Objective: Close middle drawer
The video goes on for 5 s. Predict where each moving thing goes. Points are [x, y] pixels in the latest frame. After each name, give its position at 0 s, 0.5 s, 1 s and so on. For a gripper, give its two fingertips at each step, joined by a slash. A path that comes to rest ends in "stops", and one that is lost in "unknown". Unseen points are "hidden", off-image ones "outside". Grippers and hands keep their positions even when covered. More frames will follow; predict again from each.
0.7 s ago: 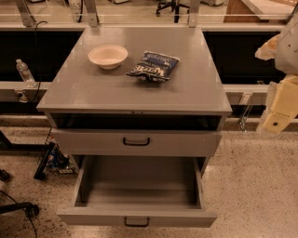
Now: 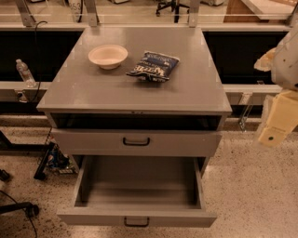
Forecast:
robot gripper: [257, 143]/[265, 148] [233, 186]/[241, 193] [217, 210]/[224, 215] [205, 224]/[212, 227] [192, 236]/[199, 236] [187, 236]/[193, 236] [181, 236]/[187, 236] [176, 236]/[182, 236] [173, 236]/[179, 236] [172, 236]/[178, 236] [176, 236]/[181, 236]

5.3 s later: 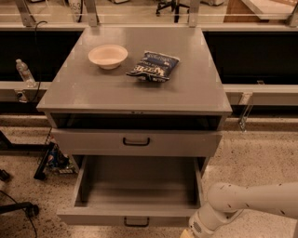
gray drawer with black handle: [139, 191] [139, 190] [139, 188] [139, 181] [139, 174] [139, 169] [139, 166] [139, 162] [140, 159] stops
robot gripper: [175, 236]/[181, 236] [180, 226]/[184, 230] [178, 224]/[183, 228] [173, 212]/[177, 217] [168, 201]/[172, 205] [164, 193]/[168, 198] [162, 190]/[166, 194] [161, 185]/[164, 189] [161, 180]/[165, 184] [161, 176]/[165, 181] [166, 178]/[169, 183]

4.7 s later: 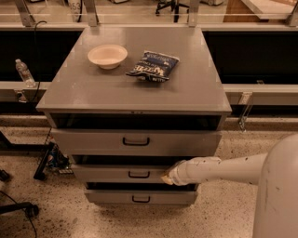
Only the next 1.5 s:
robot gripper: [161, 175]/[165, 179] [168, 180]/[171, 184] [174, 185]/[178, 189] [179, 188]/[183, 192]

